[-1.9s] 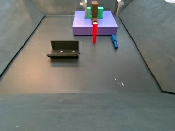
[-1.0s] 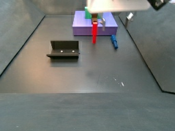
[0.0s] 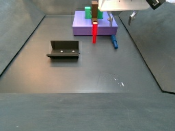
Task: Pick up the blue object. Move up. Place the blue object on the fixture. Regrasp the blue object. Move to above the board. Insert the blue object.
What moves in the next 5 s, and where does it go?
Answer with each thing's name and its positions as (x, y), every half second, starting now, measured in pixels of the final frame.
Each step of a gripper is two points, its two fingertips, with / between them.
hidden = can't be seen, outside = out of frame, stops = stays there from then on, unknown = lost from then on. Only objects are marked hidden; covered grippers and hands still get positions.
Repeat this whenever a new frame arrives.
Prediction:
gripper: (110, 25)/(128, 25) (108, 29)/(125, 29) (107, 32)/(123, 32) (105, 33)/(121, 34) (106, 35)/(122, 36) (106, 37)/(122, 37) (107, 37)/(122, 38) (106, 37)/(122, 38) stops

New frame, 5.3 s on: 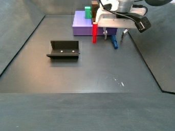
blue peg: (114, 42) (114, 42) (114, 42) (115, 42) (116, 41) (115, 41) (115, 39) (116, 35) (116, 32) (115, 33) (110, 30)
gripper: (105, 38)/(121, 39) (105, 38)/(121, 39) (105, 38)/(121, 39) (109, 39)/(118, 39) (110, 38)/(117, 38) (110, 38)/(117, 39) (110, 39)/(117, 39) (111, 30)/(119, 31) (110, 30)/(118, 30) (109, 30)/(117, 30) (103, 26)/(112, 25)

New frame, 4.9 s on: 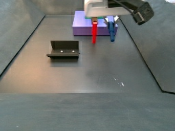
blue peg: (112, 31) (103, 25) (97, 22) (88, 21) (76, 20) (71, 21) (66, 28) (62, 37) (62, 42) stops
gripper: (105, 27)/(114, 27) (97, 20)/(106, 19) (92, 13)/(101, 12) (84, 16)/(94, 14) (71, 12)/(80, 13) (66, 13)/(75, 13) (60, 17)/(70, 17) (56, 27)/(65, 28) (57, 35)/(66, 36) stops

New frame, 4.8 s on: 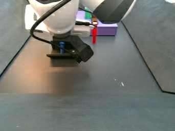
gripper: (57, 35)/(66, 36) (51, 34)/(70, 36) (44, 30)/(65, 34) (43, 31)/(64, 33) (40, 31)/(61, 32) (40, 29)/(62, 30) (41, 26)/(64, 27) (44, 27)/(66, 28) (50, 32)/(70, 33) (51, 35)/(71, 36) (51, 38)/(71, 39)

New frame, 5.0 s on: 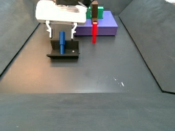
blue peg: (62, 42) (62, 42) (62, 42) (61, 41) (59, 40) hidden hidden hidden hidden hidden hidden
gripper: (51, 38)/(71, 39) (57, 38)/(66, 38) (58, 38)/(67, 38) (56, 37)/(65, 38) (55, 37)/(64, 38) (47, 1)/(58, 2) outside outside outside outside outside

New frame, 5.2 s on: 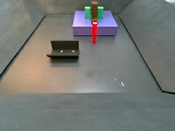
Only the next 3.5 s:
gripper: outside outside outside outside outside outside (89, 4)/(95, 3) (89, 6)/(95, 6)

